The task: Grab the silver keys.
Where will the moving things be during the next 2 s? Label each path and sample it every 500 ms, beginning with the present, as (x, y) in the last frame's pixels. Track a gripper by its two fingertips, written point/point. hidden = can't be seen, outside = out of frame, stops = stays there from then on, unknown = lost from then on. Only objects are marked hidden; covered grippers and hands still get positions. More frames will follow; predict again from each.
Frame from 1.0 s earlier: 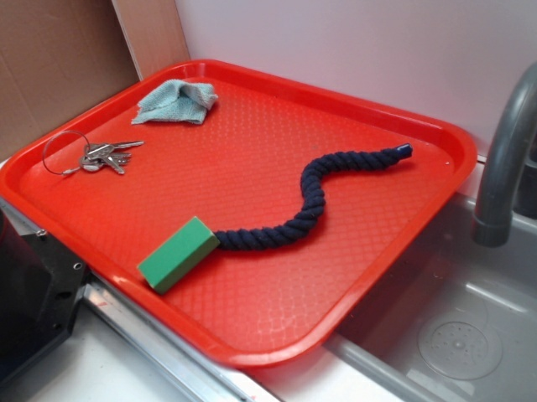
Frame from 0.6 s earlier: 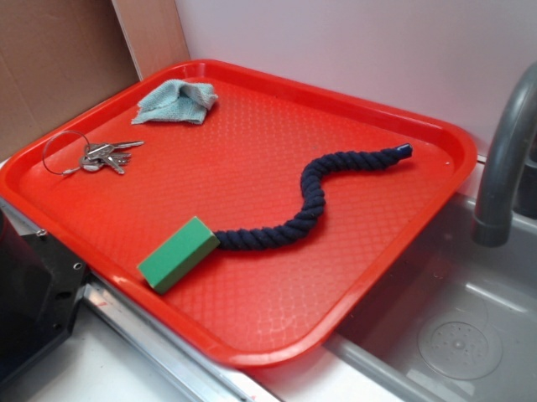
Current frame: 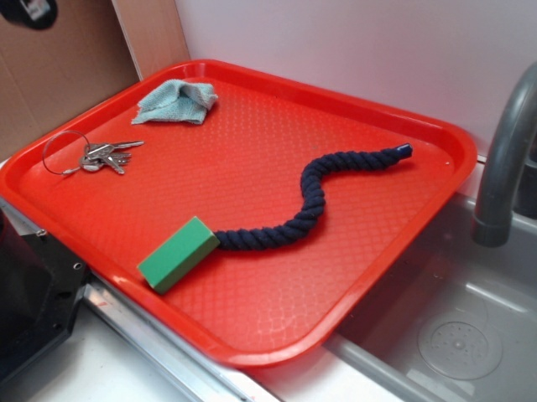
robot's right gripper: (1, 6)/(47, 17) (44, 61)/(77, 75) (62, 117)/(94, 135) (69, 150)/(103, 171) (79, 156)/(96, 166)

